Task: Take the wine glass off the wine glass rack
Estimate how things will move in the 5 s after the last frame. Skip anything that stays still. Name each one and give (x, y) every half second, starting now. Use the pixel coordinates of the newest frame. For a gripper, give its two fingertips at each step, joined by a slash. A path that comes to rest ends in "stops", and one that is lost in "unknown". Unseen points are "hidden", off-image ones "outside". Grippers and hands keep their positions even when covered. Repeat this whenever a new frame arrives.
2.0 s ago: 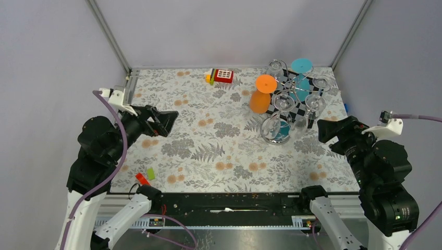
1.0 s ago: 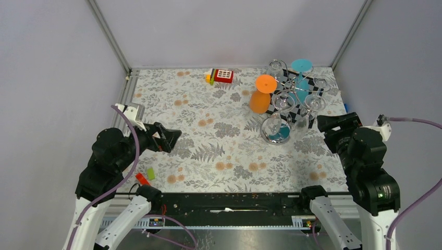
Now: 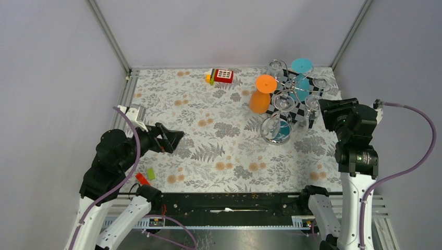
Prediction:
clear wine glass: (307, 116) (305, 116) (309, 118) (307, 117) (303, 117) (305, 110) (319, 109) (327, 127) (308, 136) (280, 137) (273, 137)
robot's left gripper: (165, 128)/(184, 131) (166, 129)/(184, 132) (166, 129)/(184, 131) (165, 128)/(184, 130) (166, 127)/(184, 129) (165, 127)/(183, 129) (167, 126)/(185, 128) (162, 123)/(181, 125) (170, 124)/(187, 131) (200, 135)/(207, 151) (235, 133)/(240, 153)
robot's right gripper: (321, 100)/(323, 107) (322, 104)/(322, 105) (323, 103)/(323, 103) (323, 106)/(323, 106) (317, 103)/(317, 103) (318, 93)/(318, 93) (334, 96)/(334, 96) (343, 116)/(343, 116) (319, 126)/(319, 126) (296, 124)/(296, 124) (294, 124)/(294, 124)

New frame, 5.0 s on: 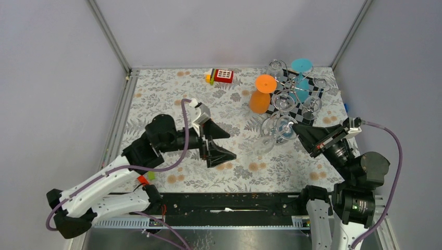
clear wine glass: (273, 137) (270, 138) (268, 141) (267, 145) (259, 142) (234, 124) (211, 103) (195, 90) (185, 88) (181, 88) (181, 89)
robot's left gripper: (231, 136)/(236, 156) (266, 131)/(269, 152) (280, 138)/(279, 150) (284, 146)/(283, 147) (279, 143)/(279, 144) (242, 105)/(242, 106) (211, 77)/(212, 77) (182, 61)/(182, 61) (163, 60)/(163, 60) (158, 61)/(157, 61) (160, 62)/(159, 63)
robot's right gripper: (294, 124)/(294, 124) (290, 125)/(290, 125) (288, 126)/(288, 126) (287, 129)/(287, 129) (295, 119)/(285, 130) (296, 115)/(293, 121) (262, 108)/(265, 113) (224, 109)/(229, 111) (217, 101)/(219, 102) (208, 101)/(208, 102) (208, 100)/(207, 100)

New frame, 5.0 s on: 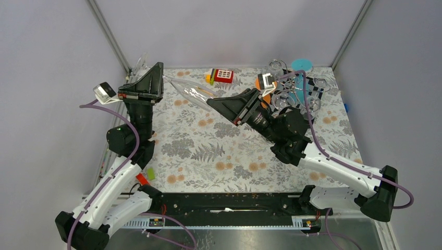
clear wine glass: (182, 88) (179, 90) (179, 91) (185, 85) (197, 94) (213, 113) (217, 119) (222, 117) stops
robot's left gripper: (160, 62)/(160, 62) (156, 66)/(156, 66) (157, 69)/(149, 75) (157, 85)/(158, 86) (146, 116)/(163, 114) (147, 128)/(166, 128) (151, 138)/(170, 139) (154, 141)/(173, 142) (154, 144)/(172, 145) (152, 145)/(170, 146) (148, 147)/(166, 147)
robot's right gripper: (208, 100)/(208, 99) (206, 100)/(205, 100) (204, 100)/(204, 100) (205, 94)/(205, 94) (206, 97)/(206, 97) (215, 117)/(215, 117) (216, 124)/(216, 124) (221, 118)/(221, 118) (221, 116)/(224, 115) (218, 109)/(226, 105) (228, 102)/(240, 98)

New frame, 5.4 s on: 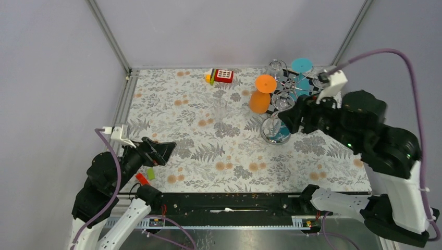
robot's left gripper: (159, 142)/(175, 142) (193, 125)/(204, 127) (201, 123)/(212, 127) (197, 120)/(210, 125) (196, 119)/(209, 124) (192, 120)/(207, 124) (192, 121)/(207, 124) (193, 121)/(207, 125) (194, 117)/(208, 120) stops
robot's right gripper: (277, 113)/(292, 107) (287, 117)/(303, 115) (287, 100)/(296, 106) (284, 106)/(290, 113) (286, 105)/(290, 113) (289, 103)/(289, 108) (290, 104)/(289, 106) (289, 104)/(289, 105) (287, 104)/(287, 105) (281, 99)/(281, 99) (287, 94)/(287, 94)

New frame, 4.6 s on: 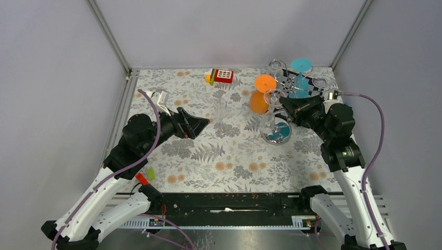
clear wine glass: (270, 115) (278, 111) (290, 115) (266, 124) (241, 132) (221, 137) (216, 139) (215, 142) (207, 131) (193, 112) (186, 108)
robot's left gripper: (194, 117)/(209, 120) (194, 117)/(209, 120) (196, 118)/(209, 121) (203, 118)/(215, 124) (222, 123)/(232, 140) (214, 129)/(221, 146) (221, 134)/(224, 141) (224, 137)/(225, 138) (211, 122)/(212, 123) (183, 94)/(183, 94) (171, 92)/(171, 91)
robot's right gripper: (281, 99)/(281, 99) (289, 94)/(289, 94) (300, 100)/(300, 100) (294, 118)/(294, 118) (249, 131)/(249, 131) (230, 120)/(230, 121) (226, 122)/(226, 122) (224, 122)/(224, 122) (230, 114)/(228, 123) (223, 120)/(223, 126) (218, 121)/(219, 124)

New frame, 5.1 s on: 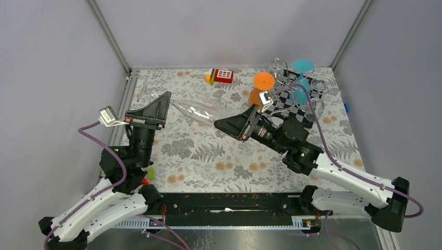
clear wine glass: (184, 108) (185, 111) (179, 114) (178, 113) (178, 111) (185, 106) (202, 117) (203, 124) stops
robot's left gripper: (170, 92)/(170, 92) (171, 95)/(171, 95) (165, 100)/(165, 100) (160, 104)/(157, 105) (165, 113)/(166, 111) (160, 127)/(167, 125) (155, 132)/(169, 129) (152, 132)/(167, 127) (148, 133)/(164, 128) (145, 136)/(159, 130) (143, 136)/(158, 130)
robot's right gripper: (215, 121)/(216, 124) (215, 118)/(215, 118) (206, 117)/(206, 117) (200, 117)/(200, 117) (196, 113)/(196, 113) (195, 108)/(195, 108) (204, 120)/(204, 120) (202, 125)/(202, 125) (202, 126)/(202, 126) (200, 124)/(200, 124) (200, 119)/(203, 116)

